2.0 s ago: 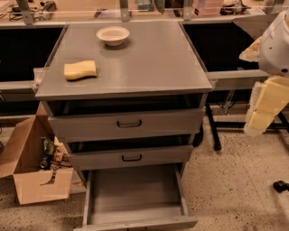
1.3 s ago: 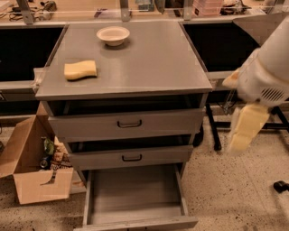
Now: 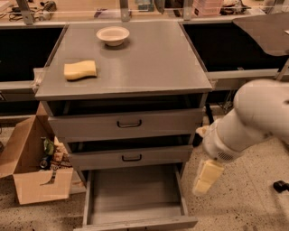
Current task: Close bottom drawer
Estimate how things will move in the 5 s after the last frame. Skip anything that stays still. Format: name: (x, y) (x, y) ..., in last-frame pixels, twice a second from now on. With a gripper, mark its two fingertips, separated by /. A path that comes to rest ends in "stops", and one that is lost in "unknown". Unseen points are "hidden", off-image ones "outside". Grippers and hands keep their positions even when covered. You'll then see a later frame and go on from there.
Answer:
robot gripper with yellow fingers: (196, 130)/(197, 194) (184, 154)/(182, 214) (180, 167)/(176, 224) (182, 175)/(175, 227) (183, 183)/(173, 229) (185, 188)/(173, 229) (186, 194)/(174, 229) (182, 211)/(176, 229) (179, 223)/(178, 229) (176, 229)/(178, 229) (174, 227)/(174, 229)

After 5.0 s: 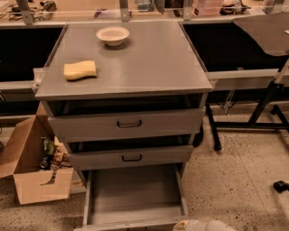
grey drawer with black handle: (135, 199) (135, 198) (135, 197) (135, 196) (135, 195) (135, 194) (135, 191) (134, 188) (134, 186) (134, 185) (134, 184)
robot gripper with yellow fingers: (174, 227)/(174, 229) (173, 225)/(173, 229) (172, 222)/(172, 226) (172, 219)/(172, 223) (172, 216)/(172, 220) (171, 215)/(170, 218) (169, 211)/(168, 213) (167, 204)/(166, 207) (162, 200)/(161, 203) (157, 197)/(157, 200) (158, 195)/(157, 197)

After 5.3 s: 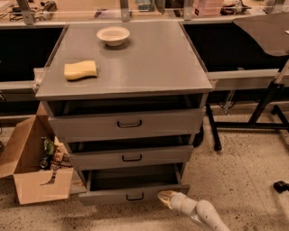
robot gripper with yellow fingers: (158, 193)/(158, 195) (159, 191)/(158, 193) (159, 189)/(159, 192) (159, 188)/(159, 190) (159, 186)/(158, 189) (159, 185)/(158, 188) (159, 184)/(158, 186) (159, 183)/(158, 185) stops

